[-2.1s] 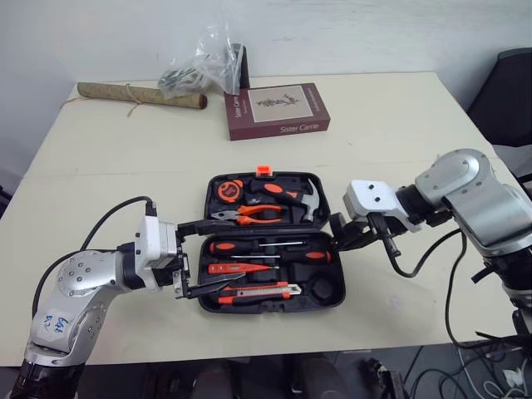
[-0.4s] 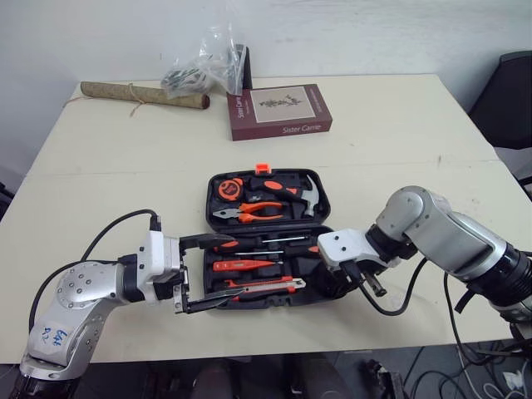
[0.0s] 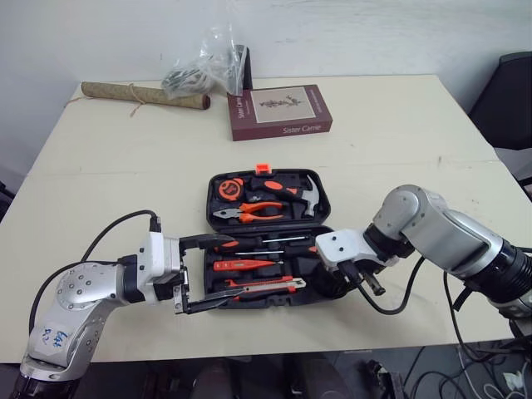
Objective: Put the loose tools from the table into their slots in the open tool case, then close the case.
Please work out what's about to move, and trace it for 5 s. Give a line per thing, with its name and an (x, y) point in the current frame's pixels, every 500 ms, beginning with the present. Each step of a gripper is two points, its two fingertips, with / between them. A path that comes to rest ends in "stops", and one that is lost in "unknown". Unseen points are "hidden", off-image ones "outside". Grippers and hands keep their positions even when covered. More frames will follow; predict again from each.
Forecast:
black tape roll: (328, 278) (328, 278) (328, 278) (331, 281) (331, 281) (328, 282) (326, 285) (324, 288) (325, 288) (321, 284) (318, 279)
left gripper: (235, 239)/(245, 290) (235, 239)/(245, 291) (231, 237)/(241, 288) (226, 234)/(237, 283) (210, 230)/(220, 261) (194, 227)/(200, 234) (190, 226)/(196, 233) (185, 225)/(193, 233) (213, 201)/(212, 207) (224, 202)/(223, 209) (223, 197)/(220, 203)
right gripper: (315, 278)/(327, 293) (321, 270)/(340, 298) (317, 289)/(320, 295) (305, 278)/(307, 283) (324, 258)/(325, 263) (350, 227)/(349, 233) (349, 224)/(345, 234) (347, 222)/(340, 236) (331, 209)/(332, 215) (318, 204)/(319, 209) (319, 200)/(320, 206)

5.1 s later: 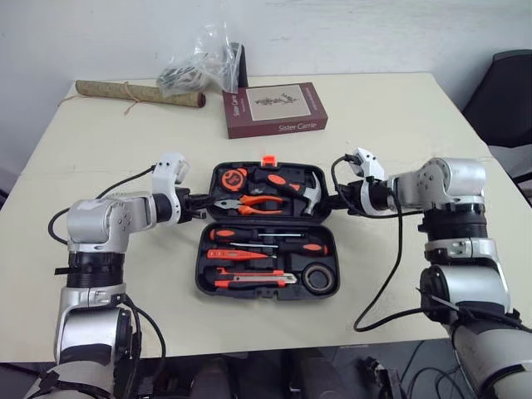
black tool case: (269, 232) (274, 222) (280, 235) (282, 249) (279, 242) (275, 229) (276, 230) (278, 230) (278, 230) (273, 228) (268, 227)
black tape roll: (318, 278) (325, 266) (327, 265) hidden hidden hidden hidden hidden hidden hidden hidden
left gripper: (223, 196)/(219, 202) (210, 195)/(211, 202) (178, 206)/(188, 217) (173, 211)/(186, 222) (225, 214)/(226, 218) (228, 231)/(228, 236) (283, 219)/(283, 223) (296, 211)/(296, 215) (294, 212)/(294, 217) stops
right gripper: (319, 199)/(320, 205) (334, 195)/(331, 202) (361, 213)/(352, 227) (363, 256)/(355, 270) (333, 263)/(332, 267) (327, 223)/(326, 227) (333, 227)/(331, 232) (317, 247)/(316, 251) (316, 255)/(315, 260) (307, 249)/(306, 253) (310, 244)/(309, 248)

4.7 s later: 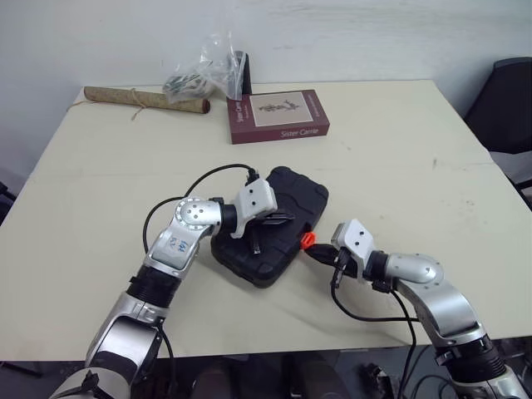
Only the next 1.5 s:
right gripper: (305, 247)/(304, 251) (313, 242)/(313, 246) (311, 237)/(311, 241) (304, 234)/(303, 238)

